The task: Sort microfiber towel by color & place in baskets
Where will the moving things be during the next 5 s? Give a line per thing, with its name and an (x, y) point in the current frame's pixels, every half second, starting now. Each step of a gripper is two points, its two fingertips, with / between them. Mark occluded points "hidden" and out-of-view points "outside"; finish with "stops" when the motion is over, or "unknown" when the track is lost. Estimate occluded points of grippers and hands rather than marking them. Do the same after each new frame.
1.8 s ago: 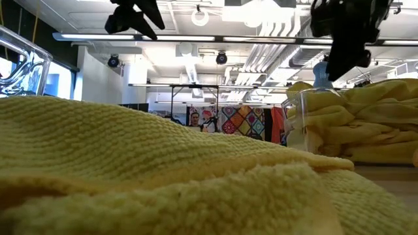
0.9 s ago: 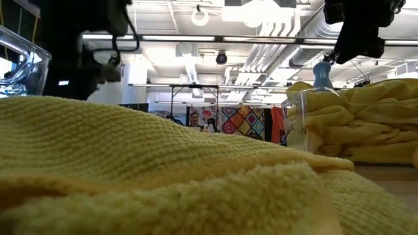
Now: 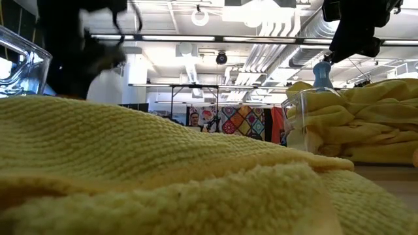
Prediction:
orange microfiber towel: (69, 121) (93, 40) (86, 15) (45, 11) (14, 19) (4, 26) hidden hidden hidden hidden hidden
robot's left gripper: (78, 118)/(78, 118) outside outside outside outside outside outside outside outside outside outside
robot's right gripper: (331, 52)/(333, 62) (330, 53)/(332, 62) (329, 53)/(331, 62) (328, 53)/(330, 63) (323, 53)/(329, 63) (315, 47)/(323, 58) (315, 45)/(322, 56) (320, 42)/(326, 53) (323, 39)/(328, 51) stops

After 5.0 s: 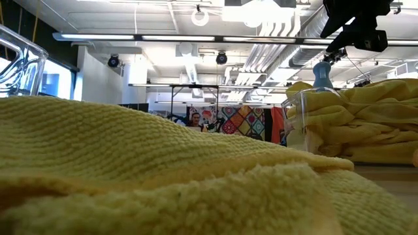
yellow microfiber towel: hidden hidden hidden hidden hidden hidden hidden hidden hidden (146, 97) (202, 62)
robot's left gripper: outside outside outside (75, 37)/(81, 28) (149, 62)/(153, 60) (140, 75)/(142, 75) (131, 97)/(139, 98) (114, 115)/(124, 116) (123, 126)/(124, 126) (160, 59)/(160, 59) outside
robot's right gripper: (323, 39)/(328, 51) (323, 39)/(328, 51) (324, 40)/(328, 52) (327, 41)/(329, 53) (322, 44)/(324, 53) (310, 48)/(316, 56) (308, 52)/(314, 59) (307, 53)/(314, 60) (307, 53)/(314, 60) (308, 54)/(313, 59) (268, 19)/(268, 30)

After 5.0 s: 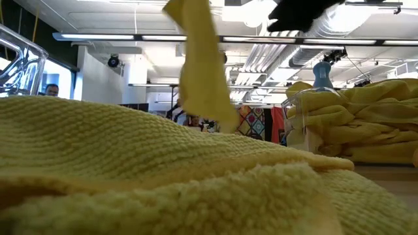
yellow microfiber towel: (202, 62) (209, 61) (227, 51) (260, 31) (293, 27) (356, 31) (361, 61) (364, 89) (366, 100) (367, 89) (367, 81)
robot's left gripper: outside outside outside outside (176, 23)/(183, 17) (146, 40)/(151, 35) (147, 39)/(152, 32) (154, 32)/(160, 24) stops
robot's right gripper: (268, 19)/(268, 30) (223, 16)/(225, 26) (232, 26)/(232, 27) outside outside outside (357, 40)/(357, 40) (368, 126)/(368, 126) (366, 137)/(367, 139) (367, 90)/(371, 95) (338, 55)/(348, 60)

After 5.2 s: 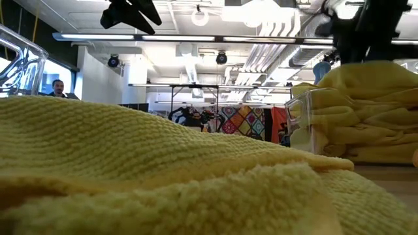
yellow microfiber towel: (367, 82) (371, 106) (373, 95) (375, 93) (376, 96) (377, 98) (377, 95) (377, 92) (377, 93) (374, 103) (374, 95)
robot's right gripper: (342, 88)/(353, 91) (343, 141)/(355, 142) (340, 121)/(351, 121) (315, 81)/(325, 82) (322, 121)/(332, 122) (324, 133)/(334, 134) (317, 93)/(326, 95) (346, 52)/(356, 58) (407, 80)/outside (412, 142)/outside (384, 90)/(395, 92)

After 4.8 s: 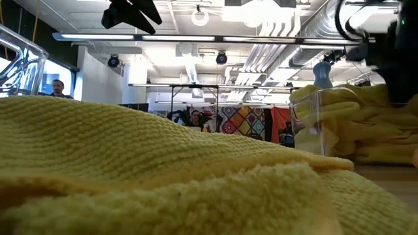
yellow microfiber towel: (375, 100) (374, 87) (375, 100) (376, 101) (376, 97) stops
orange microfiber towel: (417, 158) (417, 158) (417, 158) (417, 158) (417, 158) (417, 158) (417, 158) (417, 158) (398, 132) (318, 48) (249, 31)
robot's left gripper: (154, 31)/(159, 23) (154, 31)/(159, 23) (154, 31)/(159, 24) (154, 30)/(158, 23) (154, 23)/(156, 14) (174, 3)/outside (177, 2)/outside outside outside outside outside
robot's right gripper: (397, 115)/(408, 116) (371, 70)/(381, 72) (363, 102)/(373, 103) (354, 96)/(363, 98) (352, 47)/(357, 51) outside outside outside outside outside outside

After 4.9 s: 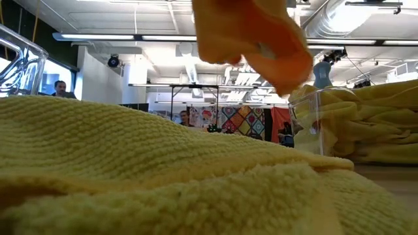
orange microfiber towel: (251, 31) (239, 30) (226, 28) (190, 28) (119, 28) (48, 29) (5, 35) (4, 50) (3, 65) (4, 58) (6, 51)
robot's right gripper: outside outside outside outside (264, 3)/(270, 15) (264, 2)/(270, 13) (263, 3)/(270, 14) (268, 4)/(273, 15) (271, 8)/(276, 18) (270, 6)/(274, 16) (268, 5)/(274, 16)

